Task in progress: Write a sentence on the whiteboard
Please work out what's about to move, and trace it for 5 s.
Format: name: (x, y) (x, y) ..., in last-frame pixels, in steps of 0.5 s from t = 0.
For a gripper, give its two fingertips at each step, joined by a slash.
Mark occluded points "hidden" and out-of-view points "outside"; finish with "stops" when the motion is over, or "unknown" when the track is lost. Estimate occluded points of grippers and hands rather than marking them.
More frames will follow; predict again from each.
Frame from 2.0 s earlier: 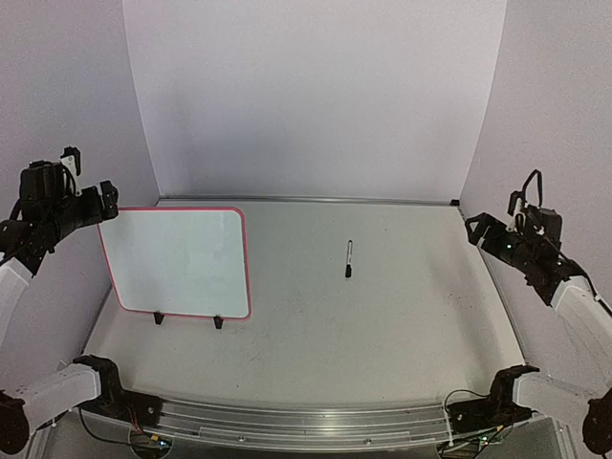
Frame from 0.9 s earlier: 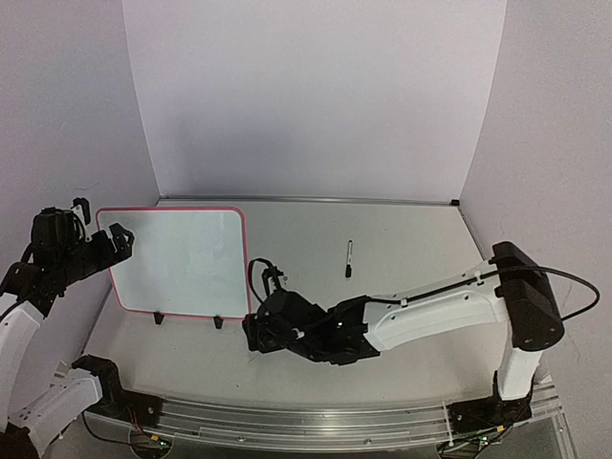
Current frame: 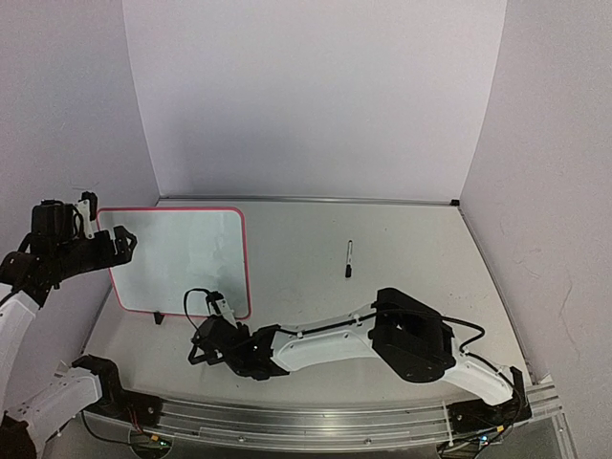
red-framed whiteboard: (177, 261) (177, 261) (180, 263) (192, 262) (226, 252) (247, 247) (258, 245) stops
left gripper: (134, 238)/(137, 242) (135, 238)/(138, 242) (139, 238)/(143, 242) (145, 238)/(149, 242) (155, 239)/(159, 244) (157, 240)/(161, 244) (159, 241)/(162, 245) (164, 245)/(166, 249) stops
right gripper: (189, 360)/(207, 325) (180, 360)/(196, 327) (185, 359)/(203, 325) (195, 355)/(215, 320) (218, 340)/(243, 308) (243, 328)/(268, 300) (273, 318)/(292, 294) (324, 286)/(330, 278) (364, 255)/(371, 249) (347, 252)/(358, 249) (345, 256)/(355, 255)

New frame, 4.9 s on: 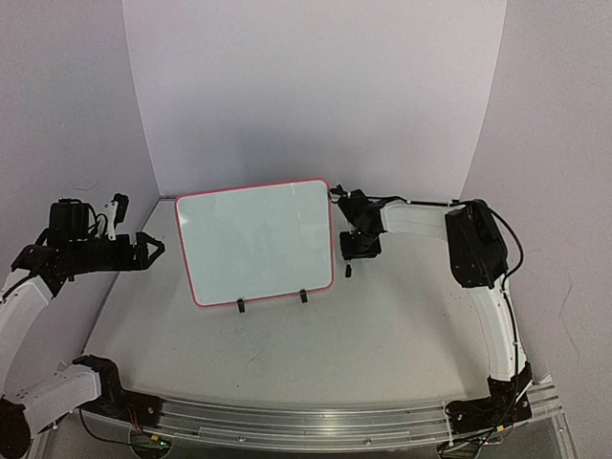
white marker: (349, 257) (350, 257) (363, 258) (383, 253) (325, 235) (311, 220) (304, 213) (305, 213) (297, 231) (295, 262) (303, 284)
black marker cap: (348, 272) (350, 272) (366, 273) (386, 271) (327, 262) (307, 247) (296, 241) (296, 241) (284, 255) (269, 282) (268, 303)
left gripper: (163, 245)/(165, 249) (163, 245)/(165, 249) (163, 245)/(165, 249) (161, 232)/(164, 237) (213, 237)/(217, 242) (270, 240)/(274, 245) (300, 238)/(303, 243) (301, 243)/(304, 247) (288, 260)/(291, 265) (270, 288)/(270, 294) (268, 307)/(266, 314)
right gripper: (344, 256)/(356, 254) (346, 256)/(353, 255) (359, 256)/(366, 256) (379, 250)/(386, 250) (320, 232)/(325, 227) (307, 217)/(313, 211) (300, 210)/(307, 205) (302, 210)/(308, 205) (299, 220)/(305, 215) (302, 235)/(307, 230) (298, 265)/(300, 258)

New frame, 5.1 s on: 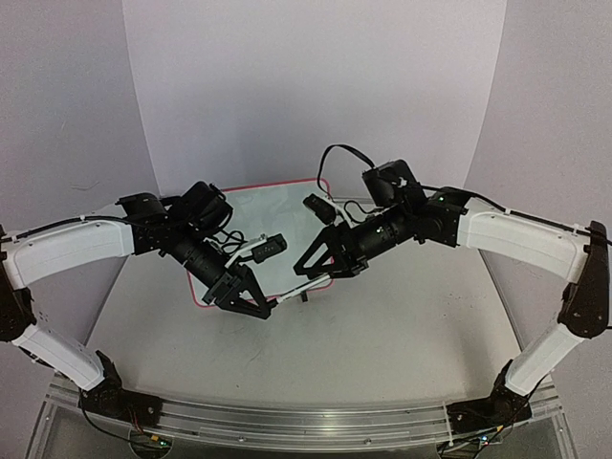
white marker: (305, 287) (308, 284) (311, 286) (311, 289) (312, 287) (341, 270) (379, 250) (390, 243) (393, 241) (396, 236) (351, 253)
black marker cap: (270, 306) (274, 304) (276, 305) (276, 308) (279, 307) (268, 311) (240, 329) (238, 341) (237, 350) stops
left gripper: (270, 310)/(267, 317) (274, 308)/(272, 315) (277, 310)/(274, 317) (277, 313)/(273, 320) (280, 312)/(277, 319) (269, 315)/(266, 323) (243, 332)/(241, 338) (238, 337)/(233, 343) (233, 308)/(222, 316) (223, 270)/(217, 278) (191, 223)/(192, 229)
right gripper: (295, 273)/(297, 266) (291, 286)/(291, 279) (290, 294)/(289, 288) (292, 298)/(290, 293) (298, 297)/(295, 292) (339, 270)/(337, 265) (376, 251)/(375, 246) (385, 245)/(385, 240) (388, 242)/(388, 237) (391, 238)/(391, 233) (344, 255)/(345, 250)

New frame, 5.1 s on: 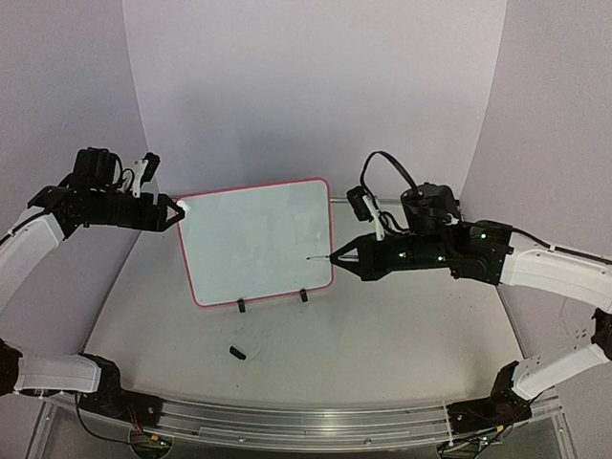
white marker: (337, 258) (282, 251) (281, 249) (267, 244) (237, 237) (221, 235) (212, 234) (209, 232) (208, 231) stops
right gripper: (330, 260)/(331, 255) (276, 253)/(276, 249) (274, 251)/(275, 246) (261, 246)/(262, 241) (232, 240)/(233, 235) (216, 238)/(217, 233) (208, 237)/(209, 232) (206, 234)/(207, 229) (204, 233)/(206, 228) stops

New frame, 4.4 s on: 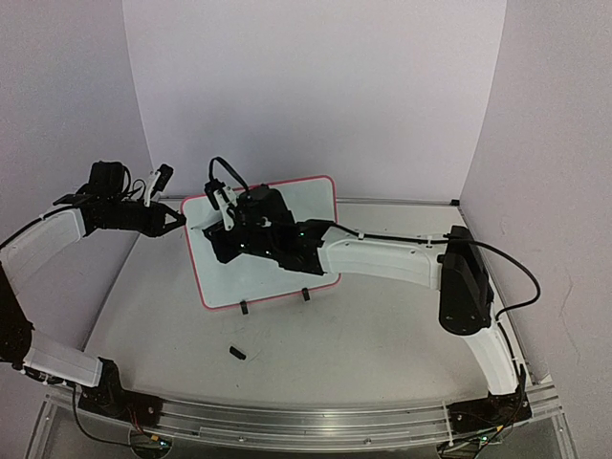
white marker: (207, 231) (207, 228) (207, 224) (208, 224) (209, 236) (209, 222) (209, 207) (208, 213) (208, 213) (210, 231) (212, 237)
right gripper: (203, 233)/(205, 229) (203, 230)/(205, 225) (203, 226)/(205, 221) (204, 227)/(206, 221) (206, 239)/(207, 233) (205, 224)/(207, 219) (205, 210)/(207, 205) (204, 215)/(206, 211) (204, 215)/(206, 211) (206, 232)/(208, 228) (208, 239)/(210, 234)

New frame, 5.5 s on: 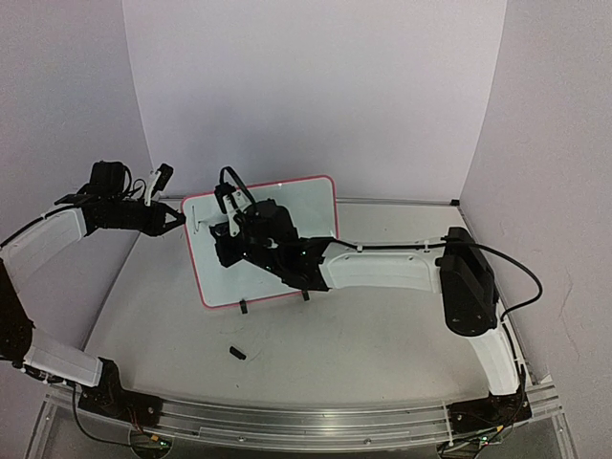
white marker: (213, 229) (214, 214) (221, 222) (217, 212) (218, 222) (220, 225) (222, 227) (223, 222) (221, 218) (218, 225) (219, 232)
right gripper: (209, 230)/(211, 226) (210, 216)/(213, 210) (218, 224)/(220, 218) (213, 214)/(215, 209) (213, 224)/(216, 219) (215, 227)/(218, 222) (218, 229)/(221, 224) (219, 224)/(222, 219) (217, 219)/(219, 215) (214, 227)/(216, 222) (215, 234)/(217, 229)

